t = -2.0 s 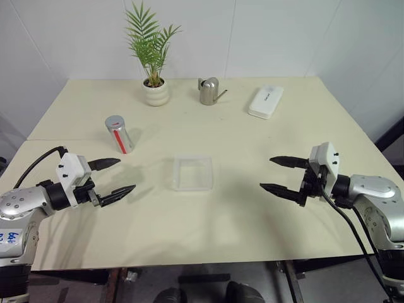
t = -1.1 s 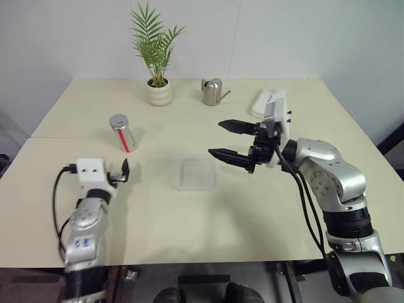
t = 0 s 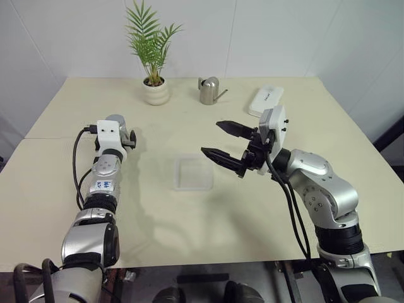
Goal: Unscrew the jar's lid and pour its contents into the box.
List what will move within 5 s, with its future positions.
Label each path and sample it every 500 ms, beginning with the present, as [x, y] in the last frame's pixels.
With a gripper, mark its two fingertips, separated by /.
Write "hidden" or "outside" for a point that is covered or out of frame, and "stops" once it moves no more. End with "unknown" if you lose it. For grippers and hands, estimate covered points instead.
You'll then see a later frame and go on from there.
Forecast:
silver jar with red stripe: [121, 134] [134, 137] [152, 141] [170, 151] [182, 157] [183, 158] [186, 161] [191, 170] [183, 167] [184, 163] [186, 161]
gray round lid with red arrow: [116, 121] [129, 122] [148, 125] [167, 135] [180, 141] [181, 142] [185, 145] [191, 153] [182, 151] [182, 147] [185, 145]
left gripper: [133, 130]/[104, 129] [148, 135]/[126, 130] [165, 143]/[151, 132] [182, 155]/[173, 141] [192, 163]/[184, 148] [194, 164]/[185, 149] [197, 167]/[189, 151] [202, 179]/[197, 159] [195, 175]/[190, 156] [197, 169]/[189, 152] [199, 167]/[191, 150]
right gripper: [201, 148]/[216, 123] [197, 147]/[213, 123] [191, 146]/[207, 123] [172, 148]/[188, 125] [159, 148]/[177, 127] [160, 149]/[177, 129] [170, 154]/[178, 135] [185, 169]/[181, 143] [191, 159]/[190, 128] [175, 152]/[181, 120] [162, 155]/[170, 124]

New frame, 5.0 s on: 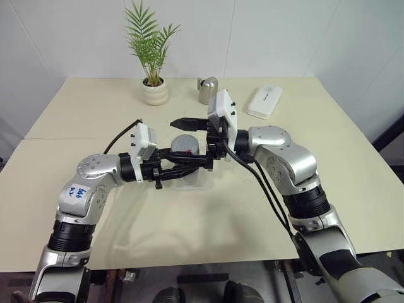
silver jar with red stripe: [186, 161] [181, 162] [179, 162] [182, 162] [181, 162] [180, 165] [180, 165] [178, 165] [170, 167] [170, 158] [167, 148]
gray round lid with red arrow: [185, 145] [179, 146] [177, 146] [181, 146] [179, 146] [178, 150] [178, 149] [192, 148] [263, 147] [273, 183] [272, 185]
left gripper: [199, 167]/[191, 150] [193, 168]/[186, 151] [193, 168]/[186, 151] [194, 169]/[188, 152] [193, 167]/[186, 151] [192, 171]/[186, 155] [192, 171]/[185, 155] [190, 171]/[183, 155] [184, 171]/[175, 157] [183, 163]/[175, 149] [179, 153]/[170, 139]
right gripper: [162, 155]/[170, 124] [205, 141]/[211, 114] [184, 148]/[187, 116] [160, 156]/[167, 126] [183, 158]/[187, 129] [193, 158]/[194, 127] [167, 161]/[171, 131] [179, 157]/[183, 137] [250, 150]/[262, 138] [263, 181]/[280, 170] [239, 155]/[249, 129]

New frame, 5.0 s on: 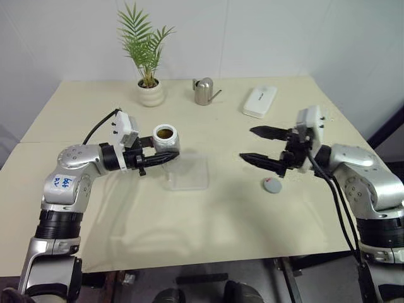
silver jar with red stripe: [167, 148] [170, 125] [189, 119] [190, 126] [158, 134] [152, 158] [169, 114] [186, 123] [163, 124] [111, 134] [96, 149]
gray round lid with red arrow: [272, 185] [281, 188] [281, 188] [281, 188] [277, 186] [277, 186] [280, 188] [280, 188] [280, 188] [277, 186] [277, 186]
left gripper: [179, 153]/[170, 139] [180, 133]/[173, 122] [201, 117]/[196, 121] [202, 126]/[197, 129] [169, 141]/[158, 127] [163, 157]/[151, 147] [179, 108]/[175, 114] [199, 121]/[194, 124] [173, 117]/[168, 121] [119, 134]/[104, 131] [105, 145]/[87, 144]
right gripper: [239, 155]/[249, 129] [226, 174]/[234, 149] [229, 168]/[241, 146] [229, 163]/[242, 142] [228, 165]/[241, 145] [227, 167]/[240, 146] [227, 168]/[239, 148] [227, 166]/[239, 146] [227, 167]/[239, 147] [227, 170]/[239, 151] [225, 172]/[236, 151]

